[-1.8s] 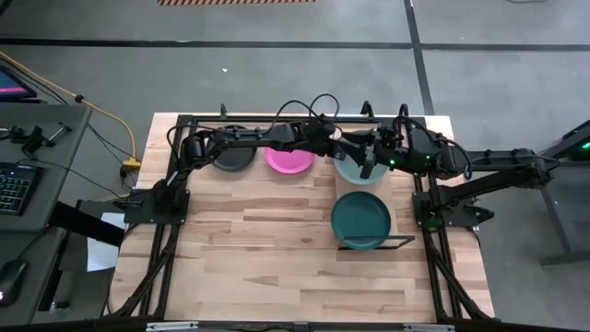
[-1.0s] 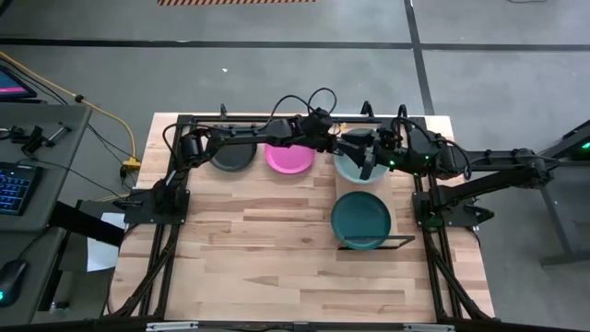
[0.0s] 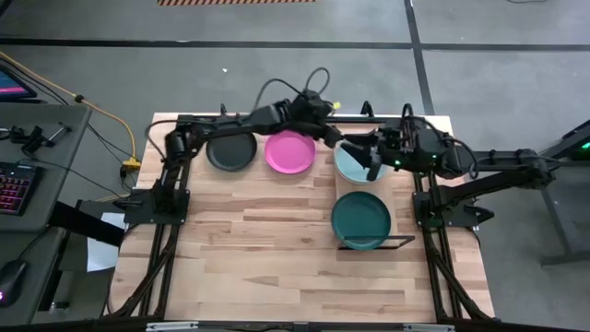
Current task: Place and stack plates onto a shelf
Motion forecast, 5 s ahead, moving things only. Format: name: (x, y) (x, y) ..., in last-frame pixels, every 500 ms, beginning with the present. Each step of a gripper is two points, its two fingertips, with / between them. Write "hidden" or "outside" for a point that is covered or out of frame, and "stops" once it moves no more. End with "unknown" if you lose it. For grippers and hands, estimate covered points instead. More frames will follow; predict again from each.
dark gray plate: (231, 148) (231, 148) (231, 148) (231, 148) (231, 148) (231, 148) (226, 143) (223, 139) (267, 164) (312, 189) (348, 209)
robot's left gripper: (339, 136)/(344, 139) (303, 132)/(306, 139) (254, 139)/(256, 144) (236, 161)/(242, 166) (232, 165)/(237, 171) (236, 166)/(239, 172) (236, 161)/(236, 161) (234, 144)/(234, 145) (271, 200)/(271, 200) (310, 212)/(310, 212) (321, 221)/(321, 221)
robot's right gripper: (342, 144)/(344, 137) (349, 143)/(350, 136) (345, 145)/(347, 138) (342, 147)/(344, 140) (336, 151)/(339, 144) (336, 151)/(339, 145) (336, 152)/(339, 145) (336, 151)/(339, 145) (340, 142)/(345, 135) (372, 118)/(378, 112) (374, 125)/(379, 120)

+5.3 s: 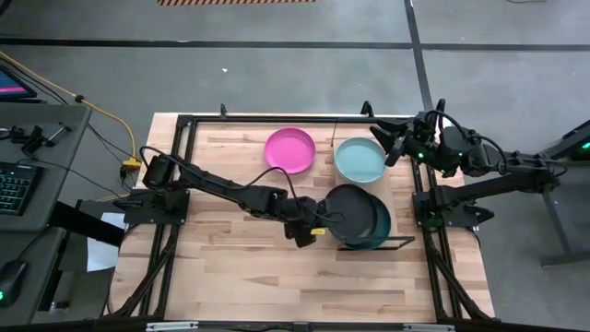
dark gray plate: (350, 212) (361, 219) stops
pink plate: (289, 150) (289, 150) (289, 150) (289, 150) (289, 150) (289, 150) (293, 150) (295, 150) (298, 155) (309, 168) (319, 180)
robot's left gripper: (327, 225)/(327, 225) (336, 212)/(334, 215) (297, 159)/(298, 165) (266, 153)/(267, 158) (265, 152)/(267, 154) (263, 152)/(267, 151) (267, 156)/(271, 155) (269, 159)/(273, 158) (271, 145)/(271, 145) (251, 134)/(251, 134) (294, 163)/(294, 163)
robot's right gripper: (371, 127)/(375, 122) (370, 127)/(375, 122) (357, 138)/(362, 132) (341, 147)/(346, 140) (341, 146)/(346, 140) (341, 146)/(346, 139) (341, 146)/(346, 140) (341, 147)/(346, 141) (341, 148)/(346, 142) (341, 147)/(346, 142) (363, 126)/(368, 121)

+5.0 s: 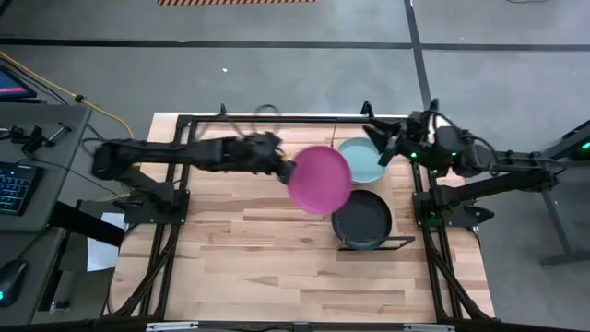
pink plate: (319, 180) (360, 198) (360, 210) (360, 218) (360, 219) (360, 219) (360, 219) (363, 219) stops
robot's left gripper: (294, 163)/(294, 163) (338, 176)/(338, 176) (344, 192)/(344, 193) (340, 194)/(342, 198) (332, 167)/(335, 174) (292, 139)/(295, 147) (254, 132)/(257, 137) (256, 134)/(259, 139) stops
robot's right gripper: (363, 126)/(368, 121) (369, 124)/(373, 119) (360, 131)/(365, 125) (359, 131)/(364, 126) (360, 132)/(365, 126) (346, 155)/(350, 150) (308, 210)/(309, 209) (317, 224)/(317, 224) (331, 214)/(331, 214) (401, 207)/(401, 207) (403, 209)/(403, 209)

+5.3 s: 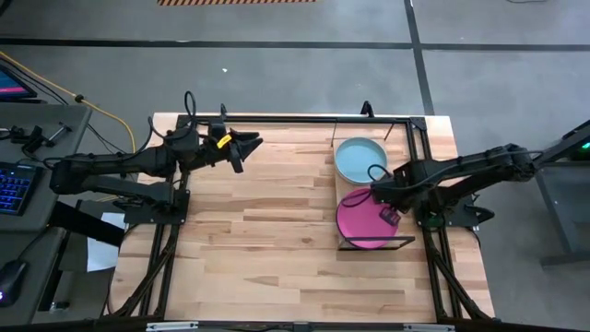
robot's left gripper: (259, 134)/(262, 138) (259, 133)/(262, 138) (259, 133)/(262, 138) (259, 133)/(262, 138) (257, 134)/(261, 140) (258, 136)/(261, 141) (260, 138)/(262, 144) (260, 156)/(260, 156) (241, 174)/(241, 174) (235, 177)/(235, 177) (232, 172)/(232, 172)
robot's right gripper: (400, 207)/(400, 207) (401, 205)/(401, 205) (398, 203)/(398, 203) (394, 204)/(394, 204) (405, 194)/(405, 194) (391, 178)/(391, 178) (368, 168)/(368, 168) (365, 163)/(365, 163) (366, 163)/(366, 163) (367, 165)/(367, 165) (380, 160)/(380, 160)

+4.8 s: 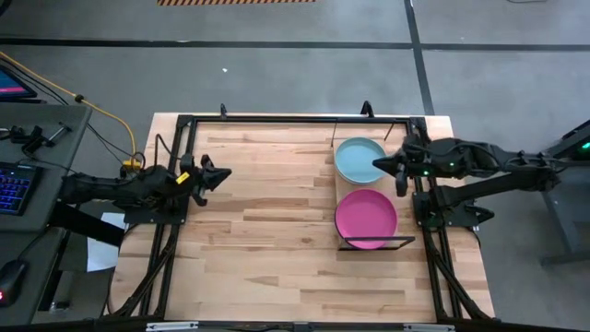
robot's right gripper: (372, 163)/(372, 163) (380, 173)/(380, 173) (382, 186)/(382, 186) (372, 194)/(372, 194) stops

